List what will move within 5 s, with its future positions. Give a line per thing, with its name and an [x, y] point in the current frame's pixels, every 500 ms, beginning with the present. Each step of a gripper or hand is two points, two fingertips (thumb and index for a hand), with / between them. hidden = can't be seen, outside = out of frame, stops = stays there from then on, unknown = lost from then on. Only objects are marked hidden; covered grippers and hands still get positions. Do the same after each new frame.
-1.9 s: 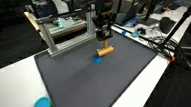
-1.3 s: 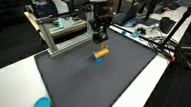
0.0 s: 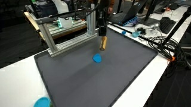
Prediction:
wooden hand roller: [103, 43] [101, 48] [99, 52] [97, 55] [96, 57] [97, 57] [97, 56] [98, 56] [98, 56] [99, 56] [100, 55]
gripper: [102, 30]/[103, 25] [100, 33]/[99, 29] [97, 38]/[96, 33] [95, 42]/[94, 38] [95, 45]/[94, 40] [96, 45]/[95, 40] [96, 44]/[95, 40] [98, 44]/[96, 40] [99, 44]/[97, 40] [100, 43]/[98, 39] [101, 43]/[98, 39]

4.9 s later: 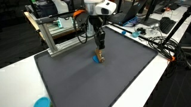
wooden hand roller: [100, 55] [103, 55] [106, 54] [104, 54] [103, 54] [102, 55] [101, 56] [97, 57] [94, 58] [90, 57] [94, 48]
gripper: [101, 43]/[98, 39] [103, 43]/[100, 39] [103, 44]/[101, 40] [99, 44]/[97, 40] [98, 42]/[95, 38] [96, 43]/[94, 40] [96, 45]/[95, 41] [92, 45]/[90, 41] [92, 45]/[90, 41] [88, 46]/[87, 42] [88, 30]/[89, 26]

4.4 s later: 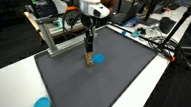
wooden hand roller: [89, 59] [94, 50] [94, 41] [94, 32] [91, 32] [88, 33] [86, 31] [85, 28] [84, 25] [84, 24] [83, 23]
human hand: [109, 12]/[110, 14] [110, 14]/[110, 16] [111, 13]/[111, 15] [112, 12]/[112, 14] [108, 10]/[109, 12] [110, 11]/[111, 12] [111, 11]/[113, 13] stops
gripper: [88, 46]/[87, 42] [90, 36]/[91, 32] [86, 7]/[89, 4] [91, 9]/[93, 5] [86, 14]/[90, 11] [79, 18]/[83, 15] [84, 10]/[89, 9] [82, 7]/[87, 6] [79, 8]/[84, 7] stops

